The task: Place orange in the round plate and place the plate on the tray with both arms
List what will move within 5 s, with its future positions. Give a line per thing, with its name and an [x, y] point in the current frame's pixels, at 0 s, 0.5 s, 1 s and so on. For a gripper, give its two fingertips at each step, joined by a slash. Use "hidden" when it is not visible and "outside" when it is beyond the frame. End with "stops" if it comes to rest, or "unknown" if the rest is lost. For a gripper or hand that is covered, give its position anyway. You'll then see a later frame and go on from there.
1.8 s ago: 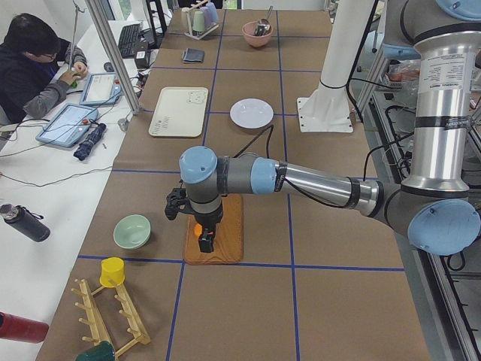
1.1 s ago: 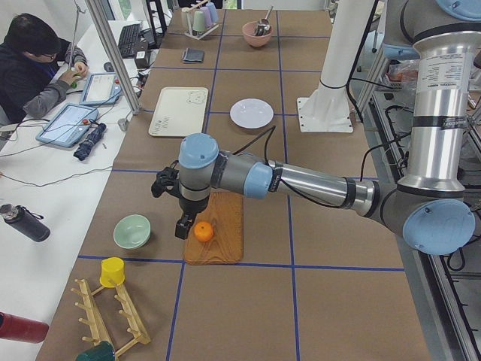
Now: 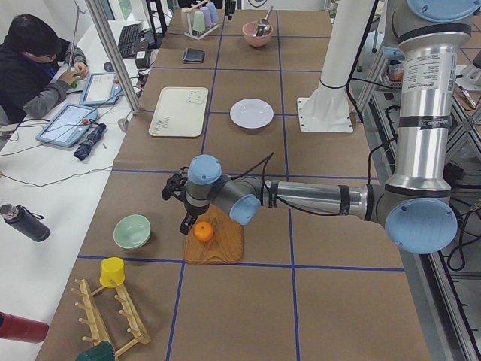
orange: [204, 231] [204, 231] [204, 230] [203, 228] [204, 213] [208, 169] [217, 134] [234, 118] [246, 108] [248, 111] [249, 112]
robot's left gripper: [185, 231]/[197, 210] [194, 238]/[205, 218] [198, 242]/[208, 223] [199, 242]/[209, 223] [199, 223]/[206, 209] [200, 174]/[205, 160] [218, 133]/[220, 122] [240, 114]/[240, 104] [248, 117]/[248, 109] [250, 115]/[250, 104] [239, 111]/[241, 98]
robot's right gripper: [229, 19]/[225, 15] [229, 29]/[226, 24] [229, 29]/[226, 24] [229, 30]/[226, 24] [229, 30]/[226, 25] [228, 30]/[225, 25] [228, 30]/[225, 25] [227, 32]/[225, 27] [227, 32]/[225, 28] [225, 33]/[225, 29] [224, 40]/[226, 37]

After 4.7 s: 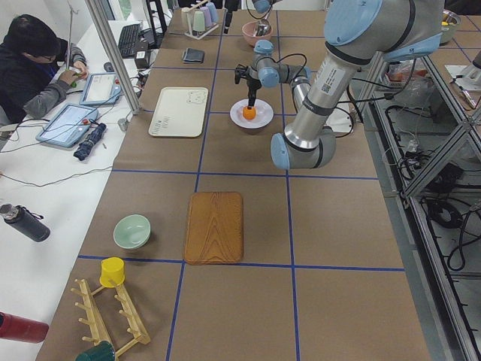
orange: [249, 112] [249, 112] [249, 112] [249, 112] [249, 112] [249, 112] [249, 112] [249, 112] [247, 112] [242, 112] [233, 113]
round white plate: [251, 114] [251, 114] [251, 114] [251, 114] [251, 114] [251, 114] [251, 114] [251, 113] [249, 113] [246, 111] [239, 108]
robot's left gripper: [249, 111]/[250, 99] [232, 117]/[235, 104] [205, 148]/[214, 135] [186, 204]/[199, 187] [180, 277]/[197, 252] [187, 299]/[204, 271] [192, 304]/[208, 275] [192, 303]/[208, 275] [192, 303]/[208, 274] [192, 302]/[206, 273] [192, 291]/[202, 260]
robot's right gripper: [225, 34]/[225, 31] [224, 47]/[227, 44] [228, 65]/[232, 64] [240, 75]/[244, 76] [250, 86]/[255, 87] [257, 97]/[263, 96] [259, 103]/[266, 101] [258, 106]/[264, 105] [258, 106]/[261, 106] [251, 101]/[253, 101] [243, 92]/[243, 92]

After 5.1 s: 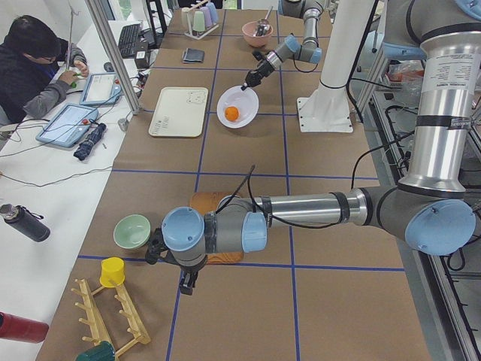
orange: [232, 114] [222, 107] [207, 102] [176, 99] [165, 102] [167, 108] [170, 109] stops
round white plate: [238, 107] [227, 101] [211, 96] [182, 95] [170, 99] [172, 104] [175, 106] stops
robot's left gripper: [192, 286]/[201, 256] [194, 276]/[203, 246] [198, 271]/[206, 241] [198, 267]/[206, 239] [196, 263]/[205, 235] [194, 259]/[204, 232] [194, 258]/[204, 231] [195, 258]/[204, 231] [198, 261]/[207, 234] [202, 272]/[211, 245] [210, 271]/[219, 244]
robot's right gripper: [241, 91]/[242, 91] [236, 85]/[236, 86] [220, 80]/[221, 81] [193, 82]/[194, 82] [180, 86]/[180, 87] [185, 91]/[190, 94] [190, 91]/[200, 92] [197, 86]/[204, 79] [204, 61]/[206, 52] [208, 29]/[204, 20] [222, 12]/[218, 4]

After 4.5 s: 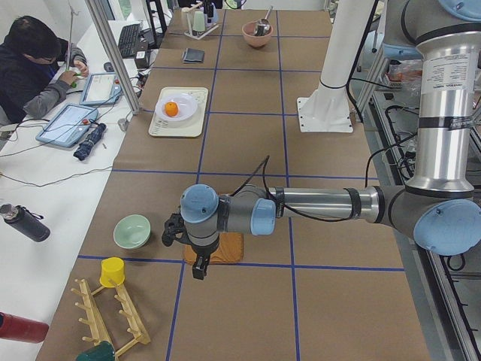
robot's left gripper: [202, 273]/[211, 246] [211, 270]/[220, 243] [223, 266]/[230, 238] [224, 267]/[231, 240] [227, 268]/[234, 241] [225, 265]/[232, 237] [225, 264]/[232, 237] [226, 266]/[233, 239] stops
robot's right gripper: [208, 26]/[205, 18] [224, 12]/[220, 4] [247, 13]/[243, 6] [252, 11]/[249, 5] [247, 6]/[245, 1] [245, 4]/outside stops

